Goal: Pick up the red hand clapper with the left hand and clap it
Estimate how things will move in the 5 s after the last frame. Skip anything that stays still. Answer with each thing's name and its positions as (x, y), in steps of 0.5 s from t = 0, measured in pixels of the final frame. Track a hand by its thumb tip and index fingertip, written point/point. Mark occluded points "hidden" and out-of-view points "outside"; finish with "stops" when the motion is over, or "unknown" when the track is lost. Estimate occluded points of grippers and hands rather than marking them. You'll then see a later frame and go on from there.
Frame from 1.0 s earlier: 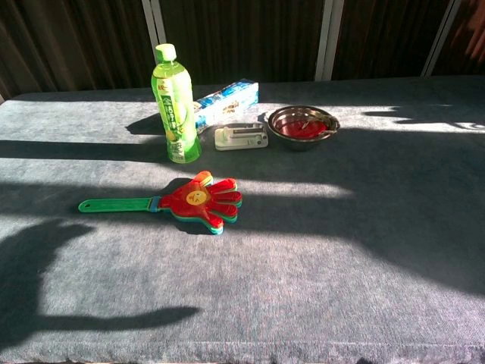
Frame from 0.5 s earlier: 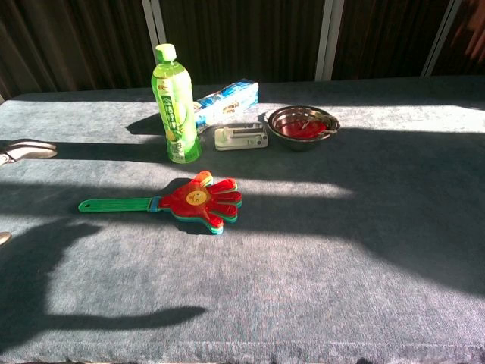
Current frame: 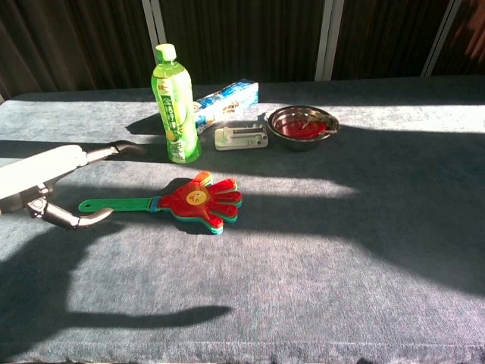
red hand clapper with green handle: (174, 202) (174, 202) (174, 202) (174, 203) (173, 203) (175, 198) (176, 168) (152, 107) (67, 18) (159, 141) (25, 2)
left robot hand: (112, 210)/(145, 151) (149, 212)/(175, 174) (149, 213)/(167, 189) (150, 214)/(163, 197) (150, 213)/(162, 197) (151, 204)/(163, 190) (150, 178)/(163, 161) (126, 127)/(138, 109) (55, 47)/(61, 27) (134, 153)/(147, 135) (17, 5)/(21, 0)

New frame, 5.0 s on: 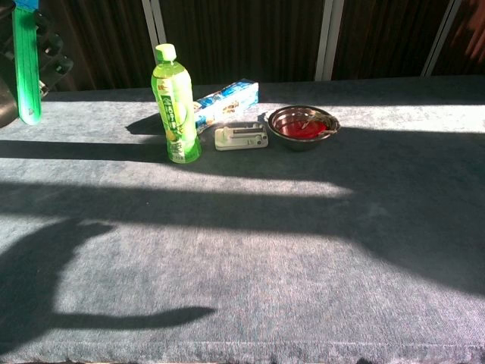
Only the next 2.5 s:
red hand clapper with green handle: (25, 2) (112, 63) (167, 151) (167, 194) (180, 202) (180, 202)
left robot hand: (17, 5)/(21, 0) (87, 82)/(97, 65) (142, 161)/(155, 143) (143, 199)/(157, 185) (144, 196)/(173, 137) (37, 190)/(71, 113)

